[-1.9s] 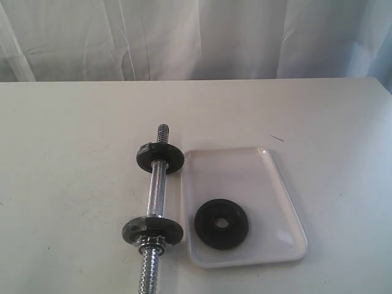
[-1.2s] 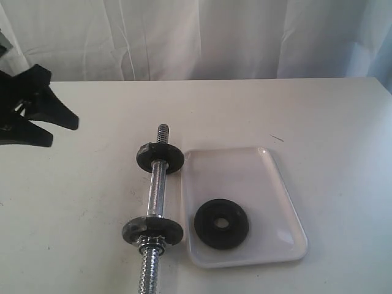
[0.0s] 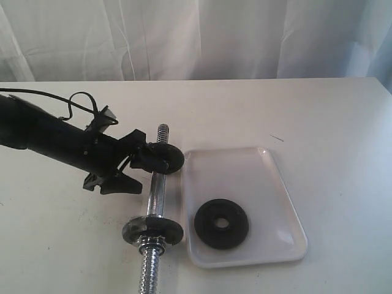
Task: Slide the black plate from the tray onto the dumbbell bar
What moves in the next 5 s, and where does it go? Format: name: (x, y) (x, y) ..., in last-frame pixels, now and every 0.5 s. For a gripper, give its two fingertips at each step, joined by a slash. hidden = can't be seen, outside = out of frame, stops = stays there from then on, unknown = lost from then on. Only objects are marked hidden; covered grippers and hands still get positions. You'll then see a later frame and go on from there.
chrome dumbbell bar with black plates: (156, 197) (156, 197) (156, 197) (156, 197) (157, 197) (160, 196) (159, 196) (150, 194) (140, 193) (127, 202) (117, 216)
robot's left gripper: (141, 193)/(168, 169) (153, 190)/(176, 164) (167, 194)/(190, 167) (167, 190)/(189, 164) (174, 193)/(196, 167) (178, 188)/(188, 176) (176, 186)/(186, 176) (174, 184)/(184, 176) (168, 172)/(179, 169) (155, 177)/(166, 178) (152, 187)/(162, 192)

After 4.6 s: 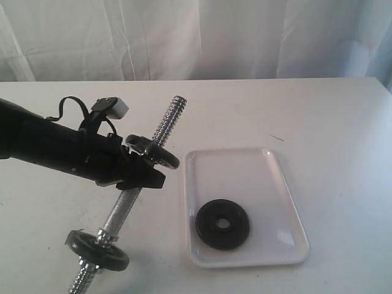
chrome dumbbell bar with black plates: (124, 204) (116, 219) (101, 232) (100, 231) (99, 231) (96, 230) (94, 229) (90, 225) (87, 222) stops
robot's left gripper: (155, 178)/(166, 180) (149, 192)/(159, 198) (135, 201)/(145, 210) (135, 203)/(144, 213) (133, 201)/(143, 210) (129, 199)/(140, 207) (126, 196)/(137, 204) (123, 192)/(134, 200) (118, 187)/(131, 195) stops
robot's right gripper: outside outside outside outside outside outside (343, 61)/(343, 61) (241, 120)/(269, 114) (210, 197)/(239, 159) (201, 226)/(226, 184) (201, 234)/(225, 190)

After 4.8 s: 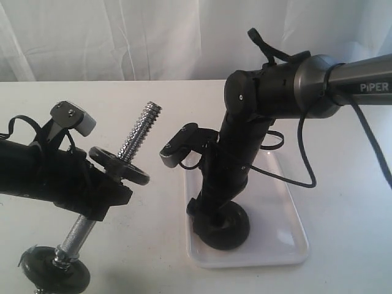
black weight plate: (222, 224) (222, 224) (223, 230) (223, 232) (224, 234) (223, 233) (223, 232) (225, 219) (229, 197) (233, 175) (227, 146)
robot's right gripper: (198, 234)/(222, 190) (203, 241)/(227, 198) (203, 255)/(225, 209) (207, 258)/(229, 211) (213, 265)/(234, 216) (216, 263)/(237, 219) (214, 264)/(241, 224) (224, 248)/(255, 218) (225, 232)/(256, 218) (217, 175)/(248, 180) (207, 139)/(237, 147)

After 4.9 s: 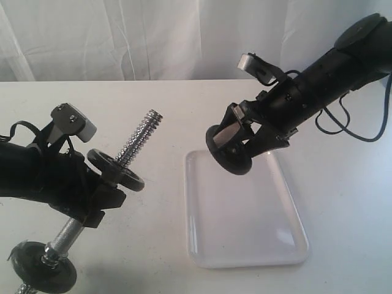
chrome dumbbell bar with black plates: (78, 221) (79, 225) (78, 225) (78, 227) (78, 230) (78, 233) (81, 232) (84, 231) stops
black weight plate: (228, 150) (220, 130) (221, 110) (224, 125) (224, 130) (217, 133) (215, 135) (213, 137) (209, 140) (201, 145) (198, 147)
robot's left gripper: (112, 188)/(124, 198) (116, 195)/(126, 206) (116, 195)/(126, 208) (117, 197)/(126, 210) (118, 204)/(126, 219) (119, 209)/(126, 225) (122, 212)/(128, 229) (124, 212)/(129, 230) (128, 210)/(132, 228) stops
robot's right gripper: (210, 149)/(240, 155) (202, 127)/(232, 137) (203, 107)/(234, 116) (205, 123)/(236, 130) (206, 131)/(235, 135) (199, 136)/(227, 137) (196, 144)/(221, 137) (199, 148)/(220, 134) (197, 146)/(218, 131) (188, 159)/(207, 139) (184, 161)/(202, 140)

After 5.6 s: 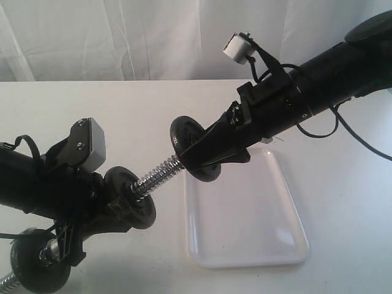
chrome dumbbell bar with black plates: (86, 230) (86, 230) (86, 230) (86, 229) (86, 228) (82, 230) (82, 228) (83, 226) (83, 223) (83, 221) (107, 213)
black weight plate: (195, 149) (194, 150) (193, 150) (188, 153) (186, 154) (182, 160) (181, 160) (181, 158) (180, 155) (179, 153) (159, 167)
robot's left gripper: (128, 209)/(133, 228) (128, 209)/(132, 227) (128, 209)/(133, 228) (129, 209)/(133, 228) (129, 208)/(134, 226) (127, 210)/(131, 228) (128, 209)/(131, 228) (129, 203)/(133, 223) (131, 198)/(135, 218) (131, 197)/(135, 216) (147, 194)/(151, 213)
robot's right gripper: (182, 163)/(199, 143) (181, 162)/(198, 141) (182, 163)/(197, 140) (177, 167)/(191, 146) (175, 167)/(189, 148) (168, 177)/(183, 154) (168, 180)/(182, 155) (167, 178)/(181, 152) (164, 175)/(179, 150) (162, 174)/(178, 148) (147, 185)/(160, 156)

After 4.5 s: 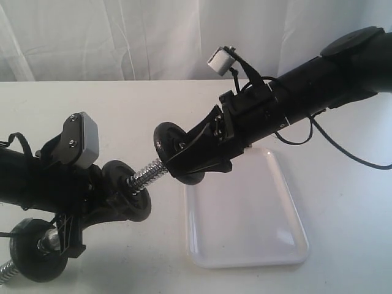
chrome dumbbell bar with black plates: (83, 221) (107, 213) (108, 210) (108, 209) (108, 209) (95, 231) (55, 252) (56, 252) (69, 247) (84, 235) (101, 211)
black weight plate: (179, 153) (159, 167) (159, 161) (159, 159) (159, 159) (146, 203) (113, 248) (113, 251) (122, 244) (128, 223) (130, 181)
robot's left gripper: (131, 197)/(135, 216) (147, 194)/(151, 213) (147, 191)/(151, 209) (146, 188)/(151, 206) (146, 188)/(151, 206) (142, 209)/(143, 230) (101, 258)/(90, 284) (118, 214)/(117, 237) (118, 231)/(113, 256) (131, 188)/(129, 210) (140, 166)/(150, 177)
robot's right gripper: (162, 174)/(178, 148) (147, 185)/(160, 156) (146, 179)/(160, 152) (145, 172)/(162, 150) (145, 173)/(162, 150) (136, 147)/(155, 123) (174, 178)/(182, 134) (184, 169)/(192, 119) (200, 128)/(204, 118) (225, 97)/(225, 97) (226, 97)/(226, 97)

